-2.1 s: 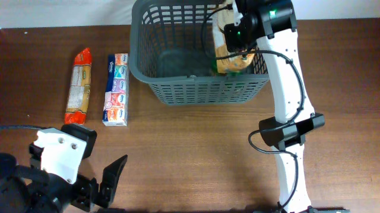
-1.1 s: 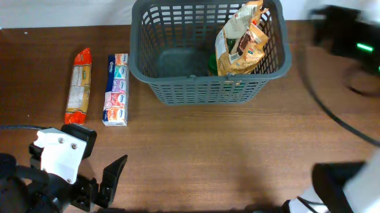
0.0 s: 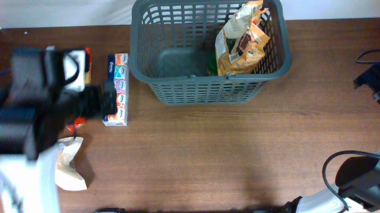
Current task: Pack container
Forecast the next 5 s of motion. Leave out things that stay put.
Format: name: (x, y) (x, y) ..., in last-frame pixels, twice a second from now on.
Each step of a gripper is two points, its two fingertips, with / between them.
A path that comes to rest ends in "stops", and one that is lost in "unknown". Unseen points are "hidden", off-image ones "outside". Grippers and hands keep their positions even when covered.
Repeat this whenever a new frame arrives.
multicoloured tissue multipack: (116, 89) (116, 89) (116, 89) (116, 89) (117, 89) (119, 89) (106, 65) (127, 35) (179, 30) (195, 38) (198, 54)
robot's left gripper: (72, 95)/(115, 93) (66, 82)/(99, 76) (93, 80)/(122, 78) (109, 89)/(135, 89) (112, 92)/(136, 92) (121, 94)/(127, 94) (107, 68)/(110, 68) (102, 1)/(107, 2) (195, 13)/(198, 14) (200, 46)/(203, 47) (189, 48)/(214, 55)

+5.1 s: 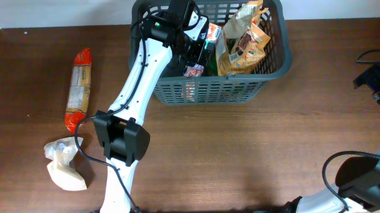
orange spaghetti packet: (78, 90) (78, 90) (78, 90) (78, 90) (78, 90) (78, 90) (78, 90) (78, 90) (79, 89) (76, 70) (70, 38)
robot's left gripper: (188, 48)/(214, 55) (79, 35)/(118, 33) (36, 73)/(68, 61) (56, 80)/(85, 75) (68, 92)/(94, 88) (70, 93)/(96, 90) (71, 92)/(96, 89) (70, 92)/(96, 89) (71, 94)/(96, 91) (81, 90)/(82, 90) (78, 51)/(79, 50)

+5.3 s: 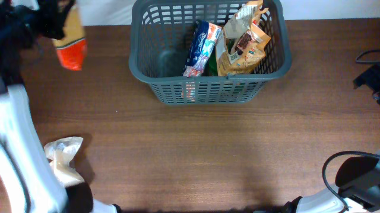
orange spaghetti packet: (67, 19) (136, 24) (192, 31) (193, 44) (189, 50) (185, 57) stops
robot's left gripper: outside (190, 3)/(191, 4) (202, 19)/(203, 19) (194, 43)/(198, 44) (164, 44)/(190, 52) (117, 18)/(158, 30) (53, 77)/(100, 70) (38, 150)/(76, 129) (35, 169)/(64, 143) (38, 150)/(65, 127) (42, 162)/(75, 149)

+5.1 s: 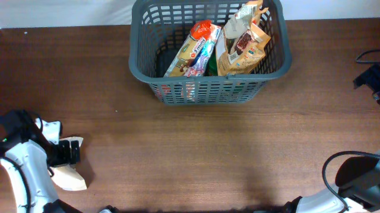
clear bag of white grains: (65, 164) (65, 164) (65, 164) (65, 164) (65, 163) (67, 159) (68, 153) (71, 114) (97, 43) (176, 21) (191, 36)
robot's left gripper: (45, 163)/(78, 156) (45, 166)/(78, 161) (50, 167)/(79, 153) (53, 168)/(82, 154) (47, 173)/(75, 158) (52, 171)/(79, 156) (67, 160)/(67, 159) (69, 108)/(69, 108) (111, 32)/(111, 32) (187, 10)/(187, 10) (191, 34)/(191, 34)

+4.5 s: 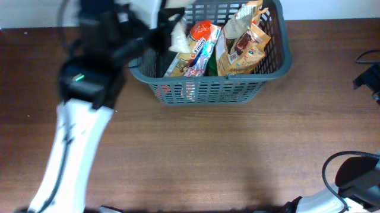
clear bag of white grains: (176, 21) (191, 36) (166, 50) (166, 47) stops
robot's left gripper: (187, 10)/(187, 10) (191, 34)/(191, 34) (157, 34)/(185, 46) (104, 5)/(152, 22) (43, 76)/(100, 85) (29, 141)/(85, 140) (53, 194)/(101, 198) (77, 192)/(121, 205) (96, 155)/(135, 168) (106, 125)/(142, 133) (99, 124)/(134, 127)

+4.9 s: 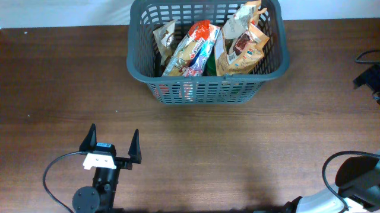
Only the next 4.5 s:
robot's right gripper: (358, 89)/outside (358, 89)/outside (358, 89)/outside (358, 89)/outside (360, 88)/outside (344, 103)/(376, 130) (334, 106)/(368, 128) (329, 116)/(364, 129) (309, 120)/(344, 127) (294, 125)/(327, 130)

